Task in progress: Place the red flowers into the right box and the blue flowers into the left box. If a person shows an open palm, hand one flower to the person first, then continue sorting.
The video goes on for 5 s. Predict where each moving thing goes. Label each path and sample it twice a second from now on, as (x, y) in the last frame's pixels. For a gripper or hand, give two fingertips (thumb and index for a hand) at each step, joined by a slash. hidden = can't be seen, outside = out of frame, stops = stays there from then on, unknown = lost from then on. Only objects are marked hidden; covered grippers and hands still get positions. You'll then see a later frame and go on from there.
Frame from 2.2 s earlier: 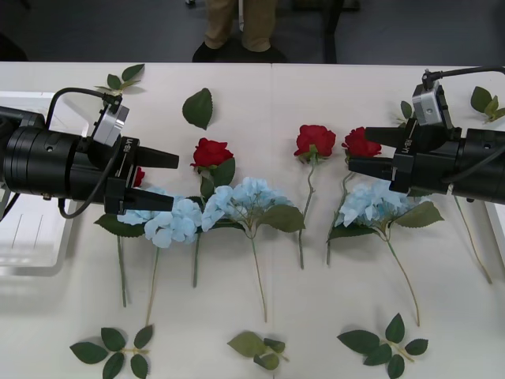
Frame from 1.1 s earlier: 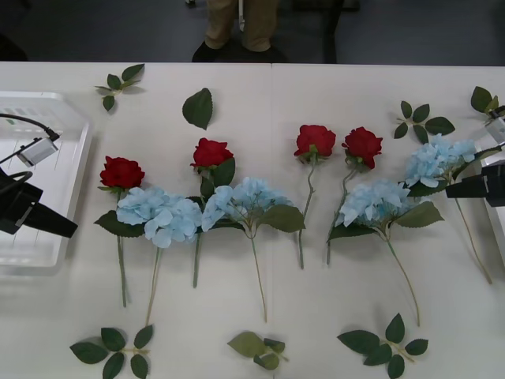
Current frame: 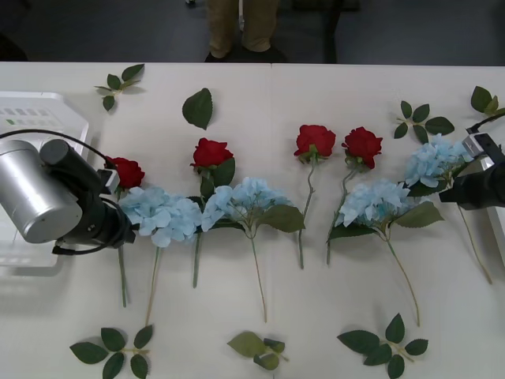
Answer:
red rose with leaves: (121, 217) (121, 217) (125, 214) (128, 211) (116, 200) (124, 163) (191, 110) (252, 94) (282, 105) (289, 110) (289, 110)
blue hydrangea: (450, 187) (449, 187) (441, 187) (428, 181) (412, 149) (388, 103) (373, 100) (421, 156) (421, 173) (413, 178) (413, 178)
left gripper: (113, 221)/(136, 231) (116, 216)/(139, 226) (124, 215)/(139, 220) (129, 213)/(137, 215) (116, 200)/(122, 203) (123, 168)/(127, 172) (192, 132)/(194, 136) (258, 123)/(259, 127) (290, 135)/(290, 139) (297, 137)/(297, 141) (297, 137)/(297, 141)
right gripper: (463, 188)/(440, 197) (459, 191)/(436, 198) (448, 193)/(434, 197) (435, 191)/(428, 192) (415, 162)/(411, 164) (383, 119)/(381, 122) (370, 117)/(368, 120) (428, 168)/(425, 171) (434, 177)/(422, 183) (414, 175)/(396, 186) (362, 182)/(358, 194)

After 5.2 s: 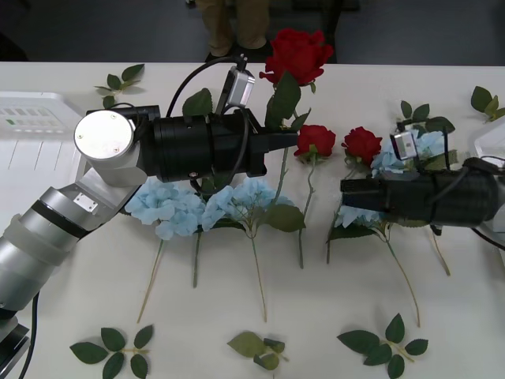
red rose with leaves: (289, 110) (289, 109) (290, 109) (290, 109) (317, 104) (438, 83) hidden hidden hidden hidden hidden
left gripper: (297, 137)/(297, 141) (298, 137)/(298, 141) (299, 137)/(299, 141) (299, 137)/(299, 141) (290, 124)/(310, 150) (273, 127)/(296, 156) (172, 177)/(198, 199) (138, 197)/(157, 220) (127, 206)/(135, 231) (131, 250)/(149, 271) (150, 255)/(176, 271)
right gripper: (342, 186)/(342, 197) (317, 186)/(316, 195) (292, 186)/(290, 193) (267, 186)/(264, 190) (294, 180)/(291, 183) (417, 161)/(415, 165) outside outside outside outside (461, 182)/(436, 194)

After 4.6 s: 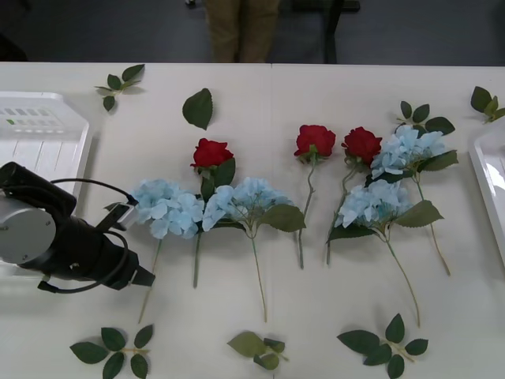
blue hydrangea: (413, 178) (413, 178) (413, 178) (413, 177) (392, 143) (372, 108) (351, 74) (338, 51) (325, 27) (312, 4) (298, 2)
blue hydrangea: (160, 228) (160, 228) (160, 228) (160, 228) (154, 221) (149, 213) (143, 206) (123, 182) (103, 159) (84, 135) (84, 135)
left gripper: (133, 261)/(154, 280) (155, 253)/(181, 268) (155, 251)/(182, 265) (155, 247)/(182, 257) (147, 240)/(167, 248) (140, 233)/(152, 239) (133, 227)/(137, 230) (112, 199)/(117, 203) (92, 172)/(96, 176) (72, 145)/(76, 148) (72, 145)/(76, 148)
right gripper: outside (461, 182)/(436, 194) (430, 188)/(407, 197) (422, 191)/(412, 193) (396, 159)/(388, 162) (370, 127)/(364, 130) (343, 96)/(340, 99) (331, 69)/(327, 73) (320, 42)/(314, 47) (308, 16)/(301, 21) (318, 20)/(307, 28)
human hand: outside outside outside outside outside outside (217, 118)/(248, 144) (245, 101)/(267, 123) (273, 84)/(286, 101) (301, 68)/(305, 80) (291, 56)/(294, 66)

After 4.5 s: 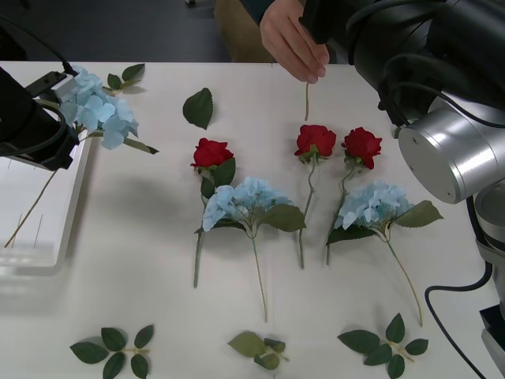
blue hydrangea: (312, 4) (298, 2) (284, 0) hidden hidden hidden hidden hidden hidden hidden hidden
blue hydrangea: (84, 135) (84, 135) (84, 135) (81, 133) (59, 133) (21, 139) (1, 144) (0, 144) (9, 167) stops
blue hydrangea: (384, 231) (384, 231) (384, 231) (384, 231) (384, 231) (384, 231) (384, 231) (383, 231) (379, 233) (404, 181) (342, 87)
left gripper: (72, 145)/(76, 148) (72, 145)/(76, 148) (72, 145)/(76, 148) (70, 143)/(74, 147) (49, 142)/(53, 146) (22, 145)/(26, 148) outside outside outside (49, 150)/(67, 163) (139, 166)/(160, 176)
right gripper: (308, 16)/(301, 21) (318, 20)/(307, 28) (328, 24)/(312, 35) (374, 112)/(356, 116) (433, 177)/(409, 185) (451, 216)/(424, 228) (409, 248)/(385, 261) (396, 252)/(373, 264) (381, 246)/(375, 249) (398, 199)/(394, 202) (322, 104)/(320, 108)
human hand: (301, 68)/(305, 80) (291, 56)/(294, 66) (281, 43)/(283, 53) outside outside outside outside outside outside outside outside

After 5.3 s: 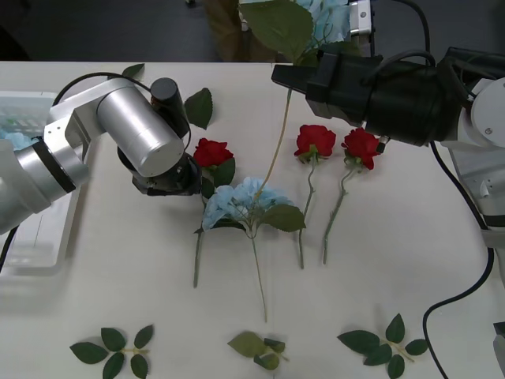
blue hydrangea: (297, 60) (297, 59) (290, 52) (284, 47) (283, 49) (279, 58) (260, 68) (171, 96) (94, 119) (16, 142) (0, 153)
left gripper: (175, 180)/(198, 188) (197, 156)/(218, 171) (239, 132)/(263, 142) (276, 114)/(299, 120) (292, 117)/(299, 119) (293, 118)/(296, 120) (270, 124)/(273, 127) (181, 148)/(183, 151) outside outside outside
right gripper: (275, 72)/(272, 76) (275, 71)/(272, 75) (267, 64)/(264, 68) (260, 58)/(258, 62) (260, 57)/(259, 63) (274, 55)/(278, 71) (347, 71)/(348, 89) (381, 122)/(377, 126) (370, 147)/(363, 148) (359, 172)/(348, 171) (351, 172)/(339, 172)

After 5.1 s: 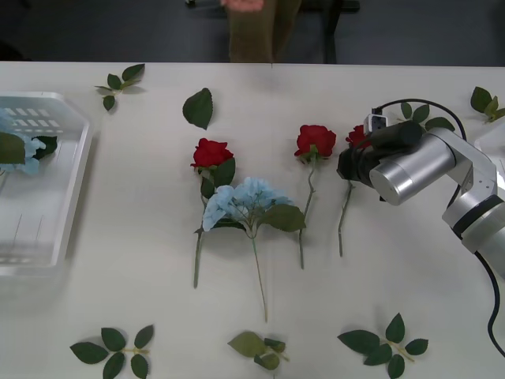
blue hydrangea: (0, 156) (2, 166) (13, 187) (24, 208) stops
red rose: (356, 174) (353, 177) (353, 176) (353, 176) (353, 176) (353, 176) (351, 177) (351, 163) (345, 110) (334, 70) (322, 51)
right gripper: (350, 171)/(338, 171) (348, 166)/(330, 168) (350, 167)/(332, 167) (353, 169)/(335, 167) (351, 177)/(334, 176) (350, 185)/(334, 186) (348, 189)/(338, 190) (346, 171)/(340, 171) (338, 121)/(332, 122) (326, 81)/(321, 82) (316, 54)/(311, 56)
human hand: (223, 2)/(236, 9) (206, 138)/(235, 166) (210, 148)/(239, 173) (214, 157)/(244, 181) (215, 158)/(245, 181) (216, 158)/(246, 181) (218, 158)/(248, 181) (220, 157)/(249, 180) (223, 154)/(243, 177) (235, 144)/(245, 166) (253, 131)/(257, 151)

